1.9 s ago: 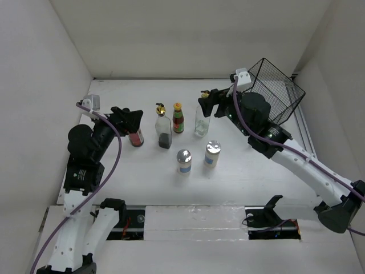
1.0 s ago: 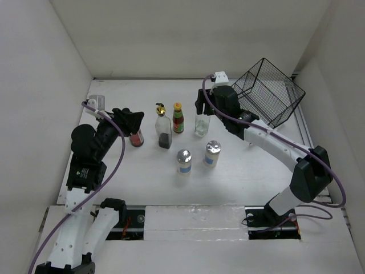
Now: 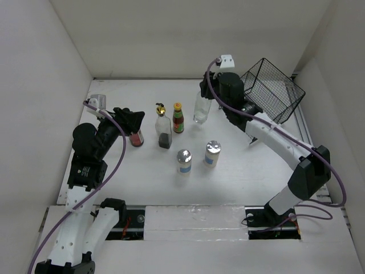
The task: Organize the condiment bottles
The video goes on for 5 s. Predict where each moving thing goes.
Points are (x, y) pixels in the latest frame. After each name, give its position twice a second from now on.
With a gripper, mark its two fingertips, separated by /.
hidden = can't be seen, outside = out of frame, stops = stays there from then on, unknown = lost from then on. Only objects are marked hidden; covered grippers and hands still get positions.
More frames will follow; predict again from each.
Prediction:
clear glass bottle with gold spout: (203, 104) (243, 53) (271, 44) (272, 52) (268, 67) (264, 80) (263, 82) stops
robot's left gripper: (133, 111)/(143, 111) (133, 111)/(143, 111) (136, 112)/(145, 112) (136, 112)/(146, 112) (136, 112)/(146, 112) (136, 112)/(146, 112) (136, 112)/(146, 112) (137, 112)/(146, 112) (132, 112)/(142, 111) (109, 114)/(122, 106) (107, 114)/(121, 106)
robot's right gripper: (202, 82)/(210, 81) (253, 19)/(262, 21) (288, 5)/(296, 8) (287, 14)/(295, 17) (276, 35)/(284, 38) (269, 53)/(276, 55) (269, 56)/(276, 58) (269, 48)/(282, 52) (263, 31)/(270, 31) (173, 113)/(182, 102) (158, 122)/(166, 111)

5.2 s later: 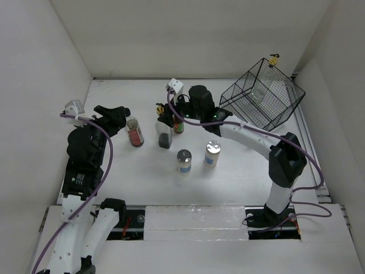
gold-spout bottle with dark liquid: (164, 130) (162, 127) (159, 120) (251, 44) (296, 52) (299, 65) (294, 70) (294, 72) (291, 73) (287, 75) (282, 83)
robot's left gripper: (109, 114)/(122, 106) (112, 113)/(125, 107) (113, 113)/(126, 107) (115, 113)/(129, 108) (120, 113)/(134, 108) (122, 113)/(135, 108) stops
robot's right gripper: (157, 119)/(163, 110) (153, 115)/(157, 110) (153, 100)/(157, 96) outside (319, 8)/(328, 11) (315, 27)/(323, 30) (308, 38)/(315, 40) (306, 39)/(314, 41) (311, 39)/(318, 42) (305, 40)/(312, 44) (298, 52)/(305, 56)

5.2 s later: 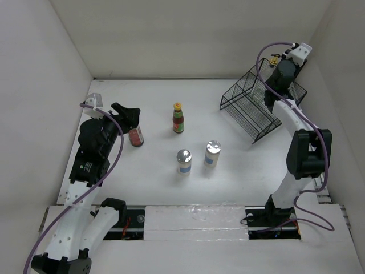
red-label bottle with black cap: (133, 130) (133, 130) (133, 130) (133, 130) (133, 130) (133, 130) (133, 128) (139, 114) (193, 78) (242, 61) (252, 66)
robot's left gripper: (125, 113)/(138, 108) (126, 113)/(139, 109) (125, 113)/(139, 109) (125, 113)/(138, 108) (109, 114)/(121, 107) (97, 116)/(110, 105) (99, 116)/(113, 106) (102, 115)/(115, 107) (118, 113)/(132, 108) (132, 114)/(147, 109) (133, 113)/(147, 109)
robot's right gripper: (295, 58)/(302, 61) (291, 68)/(297, 72) (293, 59)/(307, 67) (284, 36)/(289, 37) (165, 104)/(172, 94) (130, 120)/(138, 107) (124, 115)/(129, 110) (127, 110)/(131, 106) (206, 35)/(212, 33) (254, 35)/(261, 35) (256, 46)/(263, 46)

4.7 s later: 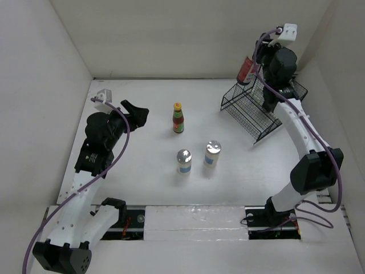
red-label bottle with black cap: (251, 63) (253, 68) (256, 68) (253, 81) (252, 90) stops
green-label sauce bottle with yellow cap: (178, 119) (178, 119) (178, 119) (178, 119) (178, 119) (178, 119) (178, 119) (178, 119) (177, 119) (180, 120) (216, 114)
robot's right gripper: (258, 40)/(265, 41) (258, 45)/(265, 45) (263, 45)/(269, 46) (259, 61)/(266, 62) (257, 69)/(264, 71) (259, 58)/(274, 62) (201, 79)/(209, 77) (178, 112)/(188, 107) (170, 109)/(178, 105) (173, 109)/(179, 106) (251, 73)/(258, 74)

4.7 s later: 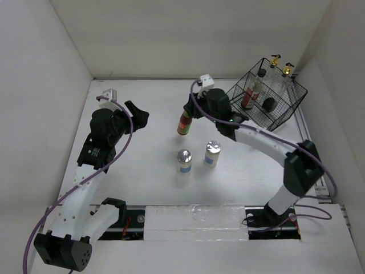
green-label sauce bottle with yellow cap: (186, 120) (238, 109) (271, 100) (275, 96) (272, 99) (265, 106) stops
robot's right gripper: (186, 105)/(192, 102) (270, 78)/(278, 81) (281, 83)/(288, 87) (290, 78)/(297, 82) (283, 83)/(290, 87) (270, 90)/(277, 93) (267, 90)/(277, 96) (242, 75)/(254, 77) (177, 158)/(188, 144) (176, 160)/(189, 147) (177, 162)/(188, 151)

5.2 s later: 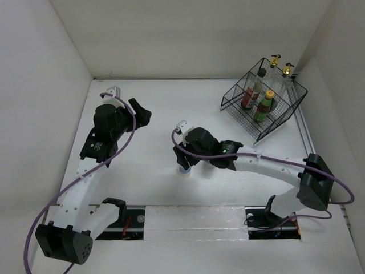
blue-label shaker with silver lid: (185, 162) (231, 90) (245, 96) (241, 97) stops
blue-label shaker with silver lid: (212, 154) (212, 154) (212, 154) (212, 154) (212, 154) (212, 154) (212, 154) (212, 154) (223, 136) (256, 109) (256, 111)
robot's left gripper: (134, 117)/(150, 112) (134, 116)/(150, 112) (136, 118)/(152, 114) (138, 121)/(155, 117) (153, 123)/(173, 124) (153, 121)/(173, 121) stops
robot's right gripper: (178, 160)/(188, 152) (226, 85)/(240, 85) (243, 84)/(256, 86) (236, 92)/(248, 94) (233, 89)/(249, 92) (219, 89)/(236, 89) (204, 147)/(222, 141) (204, 152)/(221, 147) (219, 131)/(233, 130) (255, 100)/(269, 105) (253, 102)/(266, 106)

